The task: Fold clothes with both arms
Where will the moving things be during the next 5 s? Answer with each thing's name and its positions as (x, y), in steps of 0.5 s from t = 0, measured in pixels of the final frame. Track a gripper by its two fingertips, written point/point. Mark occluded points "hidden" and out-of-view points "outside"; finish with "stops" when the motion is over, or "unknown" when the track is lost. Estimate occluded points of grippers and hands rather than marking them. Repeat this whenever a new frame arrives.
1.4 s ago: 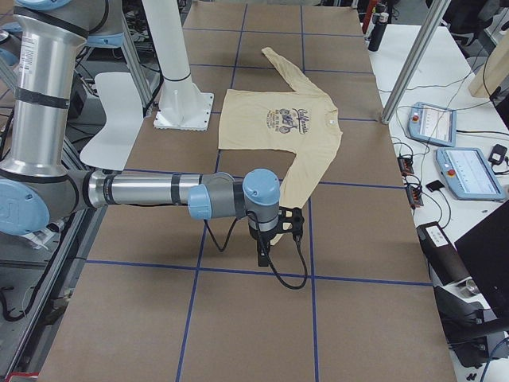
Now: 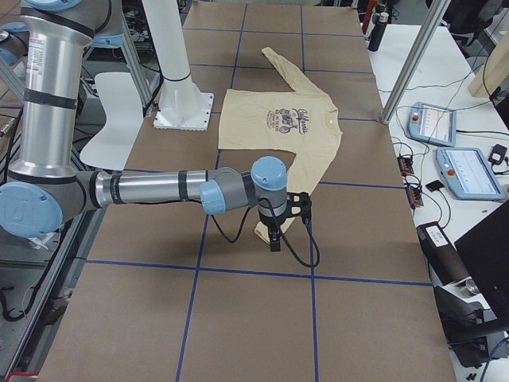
robot's right gripper: (275, 220)/(276, 245) (279, 214)/(280, 238) (278, 217)/(278, 240) (278, 219)/(278, 240) (277, 229)/(277, 247) (275, 230)/(275, 245) (274, 232)/(274, 244) (273, 237)/(273, 244) (271, 238)/(271, 246) stops

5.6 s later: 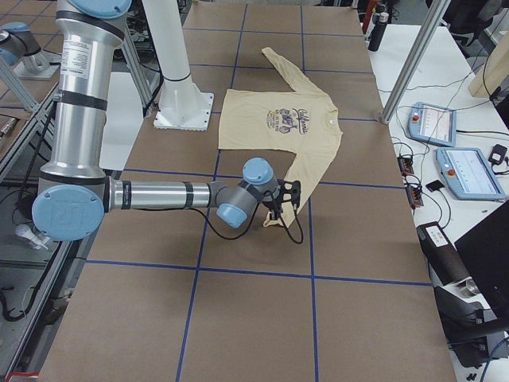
cream long-sleeve printed shirt: (290, 132) (290, 128) (289, 124) (287, 121) (285, 117) stops
robot's left gripper: outside outside outside outside outside outside outside (304, 9)/(295, 14) (292, 29)/(284, 34) (282, 37)/(274, 44) (275, 42)/(266, 49)
robot's right gripper: (281, 210)/(281, 210) (304, 159)/(304, 159) (315, 111)/(315, 111) (329, 76)/(329, 76) (326, 66)/(326, 66) (323, 52)/(319, 61) (323, 57)/(317, 69) (319, 78)/(314, 91) (308, 111)/(306, 126) (300, 140)/(302, 157) (292, 161)/(294, 180)

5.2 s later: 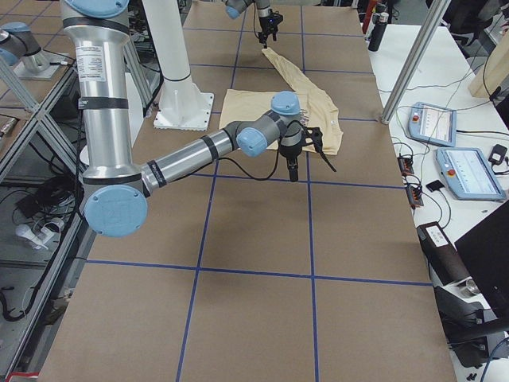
robot's left gripper: (273, 44)/(265, 50) (270, 48)/(263, 53) (269, 49)/(263, 53) (268, 50)/(264, 53) (266, 52)/(266, 52) (267, 52)/(266, 52) (277, 57)/(277, 57) (290, 62)/(289, 62) (308, 72)/(307, 73) (312, 96)/(311, 96) (305, 110)/(303, 117)

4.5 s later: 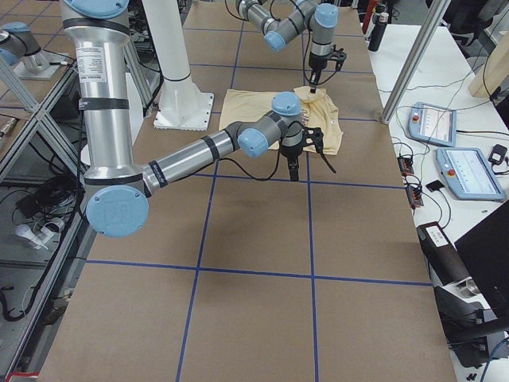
robot's left gripper: (312, 95)/(312, 96) (305, 110)/(303, 117) (303, 100)/(298, 111) (288, 81)/(281, 90) (273, 64)/(265, 71) (251, 70)/(246, 77) (232, 81)/(230, 88) (228, 90)/(227, 93) stops
robot's right gripper: (293, 161)/(295, 180) (293, 161)/(295, 180) (295, 154)/(294, 173) (282, 133)/(278, 151) (256, 122)/(251, 138) (241, 122)/(236, 138) stops

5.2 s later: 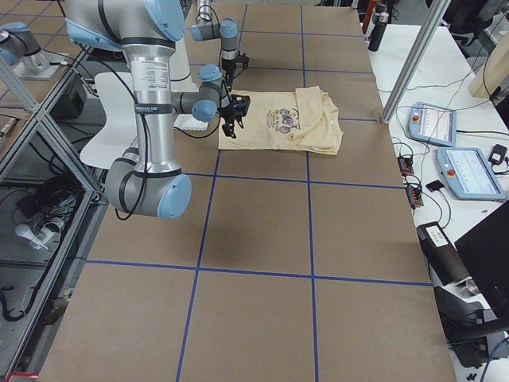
cream long-sleeve printed shirt: (281, 121) (281, 121) (281, 121) (281, 121) (281, 121) (281, 121) (281, 120) (279, 120) (269, 117) (260, 114) (257, 114)
robot's left gripper: (230, 91)/(229, 93) (229, 91)/(229, 91) (229, 91)/(229, 91) (228, 90)/(228, 90) (228, 90)/(228, 90) (228, 90)/(228, 90) (228, 90)/(227, 90) (227, 89)/(227, 89) (226, 86)/(226, 86) (211, 62)/(211, 62) (215, 59)/(215, 59)
robot's right gripper: (240, 122)/(235, 138) (237, 126)/(232, 141) (231, 135)/(227, 148) (230, 139)/(227, 148) (227, 143)/(224, 150) (224, 145)/(222, 151) (222, 145)/(220, 151) (222, 146)/(222, 146) (222, 133)/(222, 133) (203, 103)/(203, 103) (209, 101)/(209, 101)

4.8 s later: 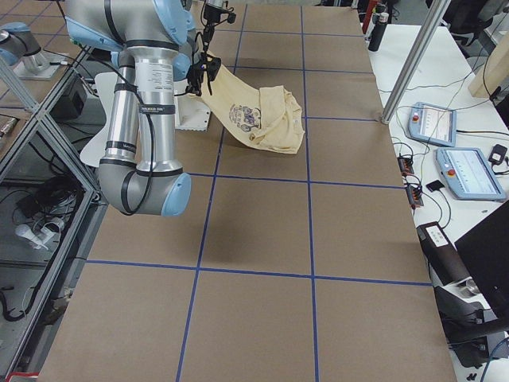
cream long-sleeve printed shirt: (254, 113) (261, 115) (267, 117) (271, 119) stops
robot's left gripper: (206, 52)/(206, 52) (233, 70)/(233, 70) (261, 64)/(261, 64) (275, 68)/(275, 68) (286, 82)/(286, 82) (290, 87)/(290, 87) (288, 82)/(288, 87) (269, 77)/(267, 84) (252, 85)/(249, 92) (248, 91)/(247, 94) (245, 93)/(244, 95)
robot's right gripper: (200, 96)/(200, 96) (230, 108)/(230, 108) (264, 108)/(264, 108) (285, 114)/(285, 114) (298, 133)/(298, 133) (301, 141)/(301, 141) (304, 136)/(300, 144) (301, 133)/(295, 148) stops

